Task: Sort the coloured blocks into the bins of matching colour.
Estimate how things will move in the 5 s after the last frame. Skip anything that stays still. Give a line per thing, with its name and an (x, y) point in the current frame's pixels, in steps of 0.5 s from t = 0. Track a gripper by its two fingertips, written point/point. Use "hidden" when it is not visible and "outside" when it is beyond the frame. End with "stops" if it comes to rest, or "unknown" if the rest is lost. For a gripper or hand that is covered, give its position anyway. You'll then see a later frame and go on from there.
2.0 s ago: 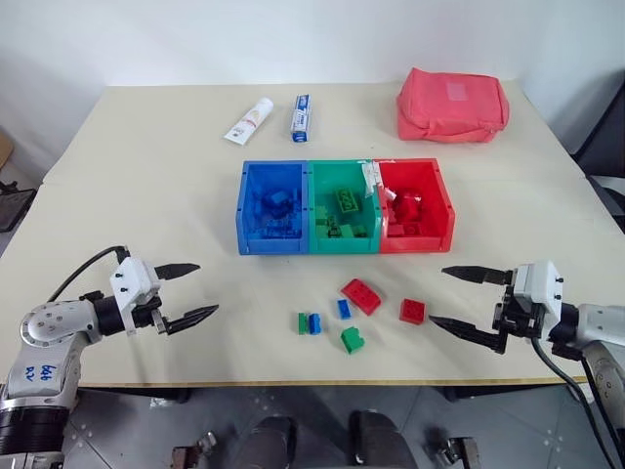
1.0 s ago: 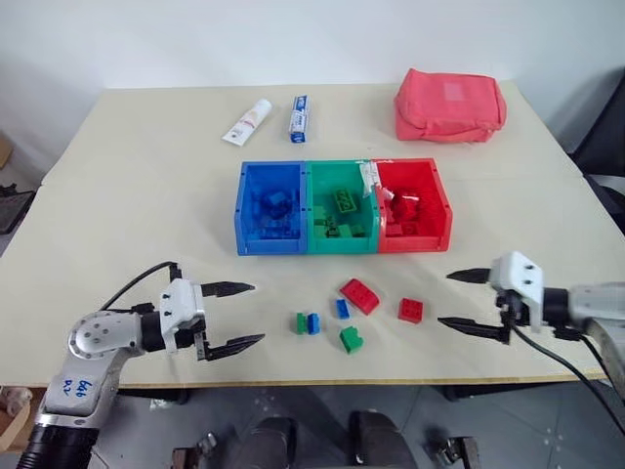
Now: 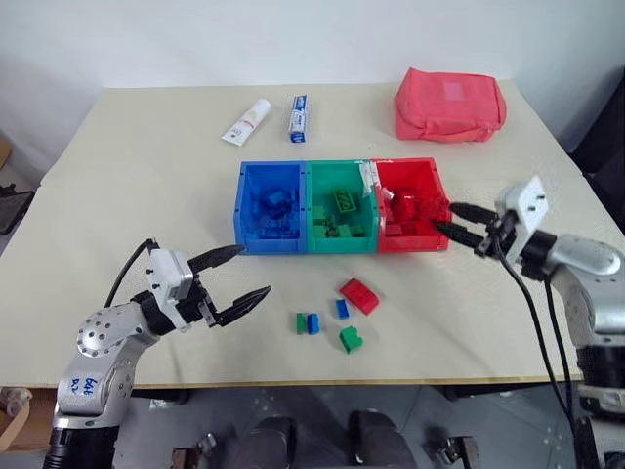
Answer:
small red square block: (438, 209) (423, 203) (410, 206) (400, 208) stops
large red rectangular block: (361, 296) (361, 296) (361, 296) (361, 296) (361, 296) (361, 296) (360, 294) (358, 292) (375, 266) (399, 232) (404, 225)
small light blue block: (314, 323) (314, 323) (314, 323) (314, 323) (310, 311) stops
small narrow green block: (303, 323) (303, 323) (303, 323) (303, 323) (294, 321) (286, 318) stops
large green square block: (353, 340) (353, 340) (353, 340) (353, 340) (295, 344) (252, 350) stops
left gripper: (245, 247)/(271, 287) (244, 266)/(265, 309) (249, 291)/(260, 339) (252, 314)/(257, 365) (254, 304)/(262, 354) (242, 280)/(260, 324) (252, 282)/(266, 328) (263, 283)/(272, 331) (264, 260)/(280, 306) (260, 244)/(278, 286) (260, 253)/(273, 298)
right gripper: (449, 206)/(433, 223) (425, 231)/(414, 261) (398, 280)/(395, 324) (357, 319)/(360, 371) (344, 331)/(345, 347) (361, 267)/(357, 281) (367, 270)/(356, 293) (372, 273)/(354, 304) (391, 263)/(375, 282) (409, 247)/(393, 268) (399, 262)/(388, 295)

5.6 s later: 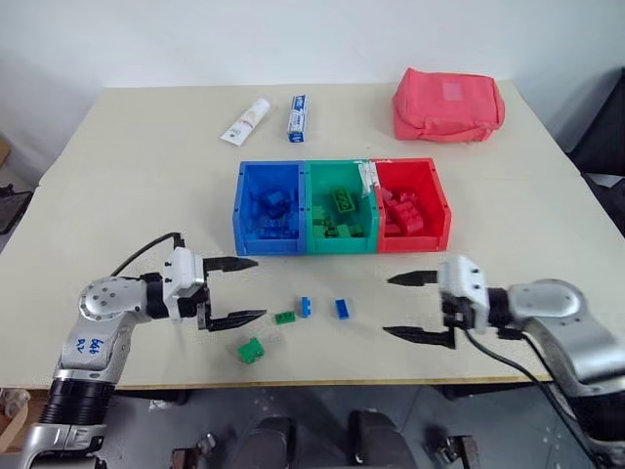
small dark blue block: (344, 309) (344, 309) (310, 250) (278, 211) (274, 210) (278, 210) (280, 210) hidden hidden hidden (280, 210)
small light blue block: (307, 307) (307, 307) (302, 308) (299, 309) (303, 308) (308, 307) (308, 296) (297, 245) (287, 193) (278, 197) (278, 199)
left gripper: (259, 264)/(267, 312) (254, 277)/(263, 325) (229, 269)/(248, 310) (209, 260)/(236, 296) (203, 262)/(225, 302) (250, 271)/(261, 314) (312, 270)/(317, 312) (299, 225)/(310, 254) (287, 180)/(302, 195) (262, 176)/(293, 207) (248, 221)/(271, 258)
right gripper: (387, 280)/(382, 327) (343, 292)/(342, 320) (309, 241)/(302, 261) (289, 185)/(272, 219) (355, 229)/(345, 275) (411, 274)/(406, 324) (427, 279)/(416, 331) (432, 255)/(413, 302) (437, 230)/(410, 274) (432, 228)/(406, 274) (417, 248)/(400, 297)

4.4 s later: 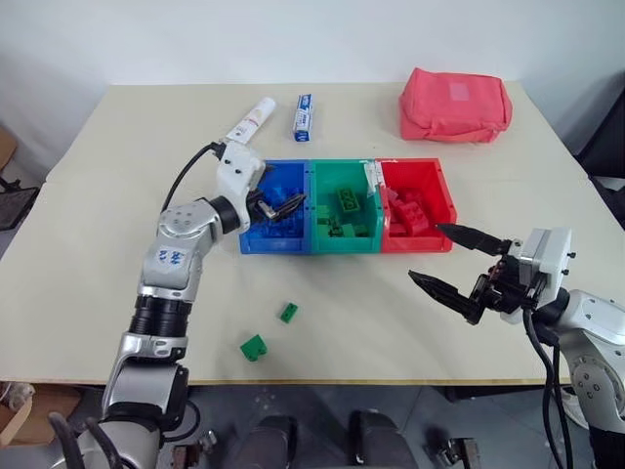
small narrow green block: (290, 313) (290, 313) (290, 313) (290, 313) (299, 306) (332, 222) (345, 202) (345, 205) (345, 205) (345, 205) hidden
large green square block: (255, 348) (255, 348) (255, 348) (255, 348) (257, 346) (257, 346) (253, 348) (253, 347) (253, 345) (254, 342) (302, 284)
left gripper: (273, 167)/(306, 195) (245, 212)/(269, 248) (258, 256)/(276, 295) (285, 291)/(299, 325) (296, 297)/(306, 312) (332, 214)/(340, 229) (332, 181)/(353, 213) (247, 214)/(267, 259) (252, 270)/(265, 307) (257, 326)/(264, 355) (301, 262)/(312, 284)
right gripper: (436, 226)/(408, 272) (419, 243)/(401, 291) (406, 268)/(399, 321) (413, 281)/(405, 335) (423, 282)/(412, 336) (465, 252)/(432, 293) (474, 242)/(435, 280) (427, 245)/(402, 292) (413, 269)/(401, 320) (399, 293)/(399, 349) (448, 279)/(427, 324)

